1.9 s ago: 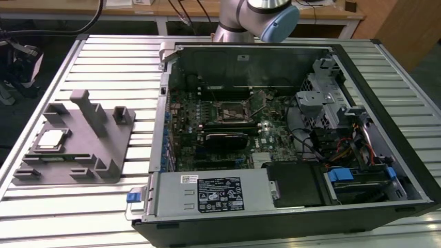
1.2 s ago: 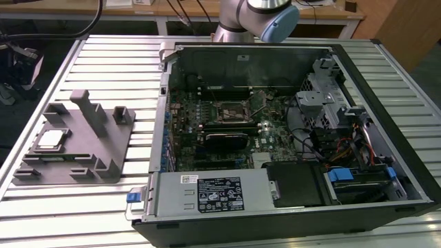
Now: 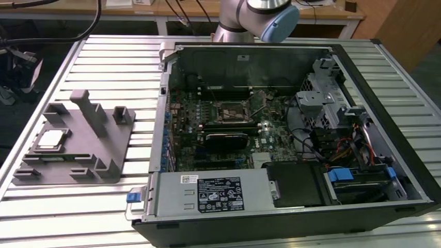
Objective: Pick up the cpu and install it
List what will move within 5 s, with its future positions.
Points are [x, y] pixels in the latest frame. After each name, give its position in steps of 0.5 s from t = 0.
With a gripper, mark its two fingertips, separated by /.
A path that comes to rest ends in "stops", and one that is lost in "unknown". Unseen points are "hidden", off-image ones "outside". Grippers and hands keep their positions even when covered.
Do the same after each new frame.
gripper: [33, 99]/[33, 99] [33, 100]/[33, 100] [33, 101]/[32, 101] [33, 102]/[32, 102] [33, 104]/[33, 104] [32, 106]/[32, 106] [31, 109]/[31, 109] [32, 109]/[32, 109] stops

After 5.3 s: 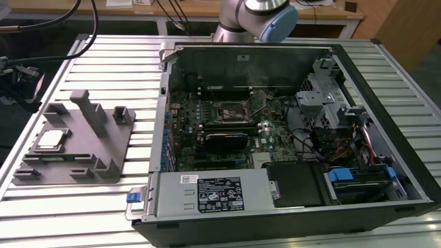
gripper: [36, 108]/[35, 108] [36, 109]/[36, 109] [37, 110]/[37, 110] [38, 111]/[38, 111] [39, 112]/[39, 112] [40, 113]/[40, 113] [42, 115]/[41, 115] [43, 117]/[43, 117] [45, 118]/[44, 118] [46, 120]/[46, 120] [48, 122]/[47, 122]

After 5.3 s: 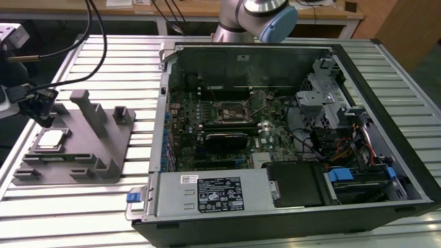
gripper: [49, 123]/[49, 123] [50, 125]/[50, 125] [48, 126]/[48, 126] [47, 128]/[47, 128] [46, 130]/[46, 130] [45, 131]/[45, 131] [47, 132]/[46, 132] [47, 133]/[46, 133] [48, 135]/[48, 135] stops

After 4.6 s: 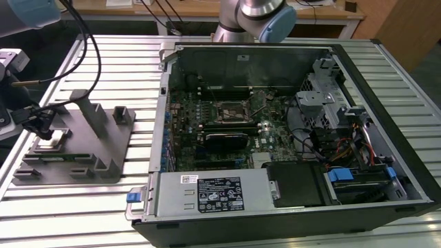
gripper: [49, 136]/[49, 136] [50, 137]/[50, 137] [50, 137]/[50, 137] [50, 137]/[50, 137] [51, 137]/[49, 137] [56, 137]/[44, 137] [59, 137]/[39, 137] [61, 136]/[37, 136] stops

